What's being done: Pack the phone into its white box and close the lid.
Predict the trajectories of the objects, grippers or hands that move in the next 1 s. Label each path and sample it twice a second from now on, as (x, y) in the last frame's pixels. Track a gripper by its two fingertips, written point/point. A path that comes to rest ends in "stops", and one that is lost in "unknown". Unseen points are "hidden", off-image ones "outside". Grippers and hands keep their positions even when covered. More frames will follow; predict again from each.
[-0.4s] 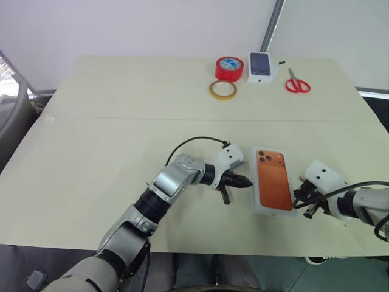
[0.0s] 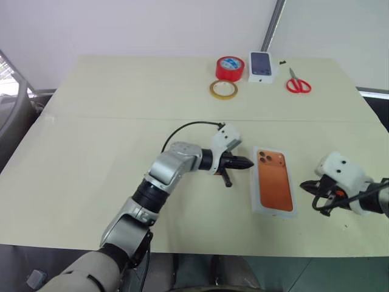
left gripper: (253, 164)/(252, 165) (258, 173)/(257, 174) (147, 131)/(146, 133)
right gripper: (300, 186)/(300, 185) (280, 198)/(281, 197) (301, 147)/(301, 145)

